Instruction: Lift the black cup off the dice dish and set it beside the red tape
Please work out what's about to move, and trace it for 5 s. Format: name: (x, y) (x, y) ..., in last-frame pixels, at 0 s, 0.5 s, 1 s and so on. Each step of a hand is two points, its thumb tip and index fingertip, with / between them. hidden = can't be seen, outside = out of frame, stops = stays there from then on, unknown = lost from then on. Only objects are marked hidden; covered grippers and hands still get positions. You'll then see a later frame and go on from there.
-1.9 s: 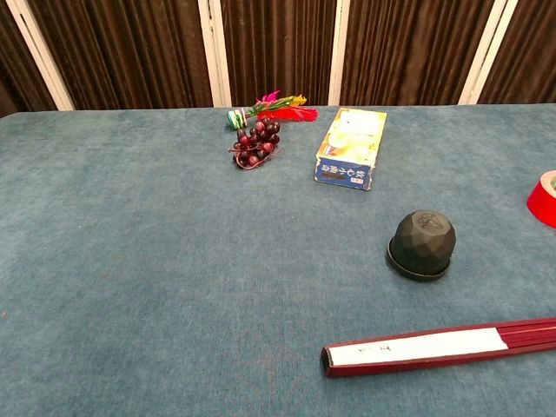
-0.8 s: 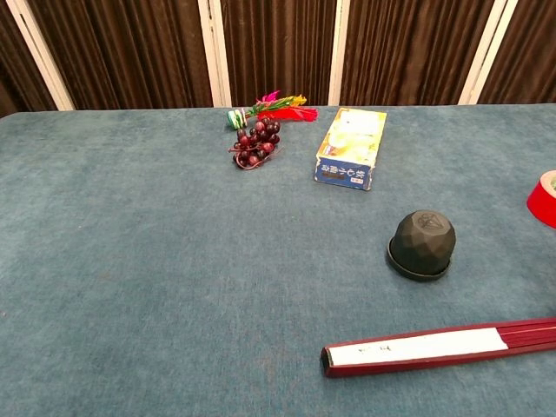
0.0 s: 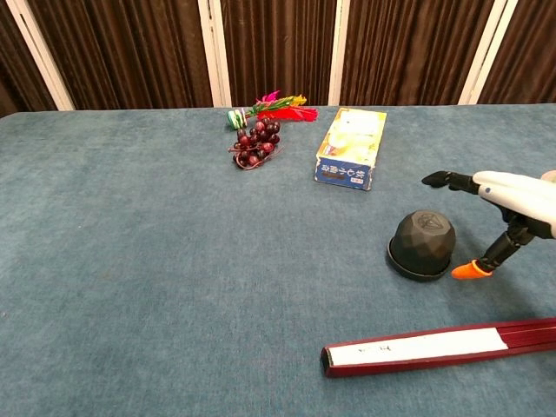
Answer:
black faceted cup: (422, 242) (422, 242) (422, 242) (422, 242) (423, 231) (418, 220) (386, 202) (351, 135) (388, 147) (409, 145) (382, 112)
black dice dish: (419, 256) (419, 256) (419, 256) (418, 256) (417, 246) (410, 236) (376, 219) (330, 150) (379, 159) (401, 155) (362, 126)
white and black robot hand: (453, 274)/(423, 181) (438, 279)/(409, 189) (425, 280)/(398, 190) (415, 280)/(390, 191) (412, 270)/(389, 194) (407, 260)/(387, 202) (373, 242)/(359, 188) (328, 154)/(333, 121) (374, 183)/(362, 134) (400, 181)/(383, 131) (359, 134)/(365, 95)

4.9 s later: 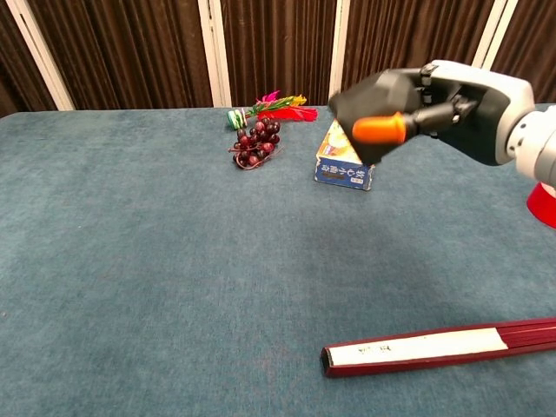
black faceted cup: (375, 113) (407, 107) (440, 152) (433, 204) (426, 226) (418, 231) (415, 235) (410, 209) (439, 206) (462, 217) (479, 224)
black dice dish: (354, 127) (394, 123) (435, 159) (429, 215) (422, 239) (415, 244) (412, 249) (404, 226) (433, 224) (456, 234) (471, 239)
white die: hidden hidden hidden hidden hidden hidden hidden (401, 239) (434, 242) (453, 250) (463, 253)
white die: hidden hidden hidden hidden hidden hidden hidden (414, 240) (445, 243) (464, 252) (474, 257)
white die: hidden hidden hidden hidden hidden hidden hidden (423, 236) (455, 239) (474, 251) (484, 258)
white and black robot hand: (354, 130)/(361, 96) (383, 147)/(382, 91) (434, 190)/(412, 139) (429, 244)/(406, 194) (421, 266)/(390, 200) (419, 265)/(382, 187) (420, 261)/(389, 195) (415, 234)/(392, 176) (445, 228)/(422, 176) (470, 241)/(443, 191) (487, 249)/(457, 201)

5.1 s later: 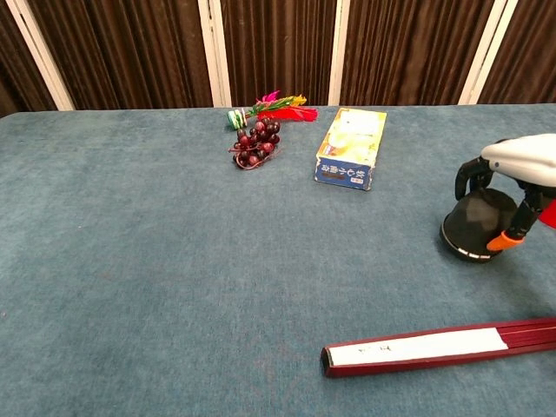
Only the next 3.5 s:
black faceted cup: (480, 222) (480, 209) (447, 214) (487, 183) (522, 199) (517, 212) stops
black dice dish: (473, 237) (473, 230) (443, 262) stops
white die: (463, 250) (464, 243) (430, 268) stops
white die: (474, 255) (475, 247) (440, 275) stops
white die: (485, 255) (487, 248) (453, 278) stops
white and black robot hand: (488, 247)/(459, 198) (488, 234)/(459, 186) (449, 239)/(431, 192) (491, 210)/(470, 159) (527, 223)/(504, 177) (542, 242)/(500, 178) (550, 216)/(509, 120) outside

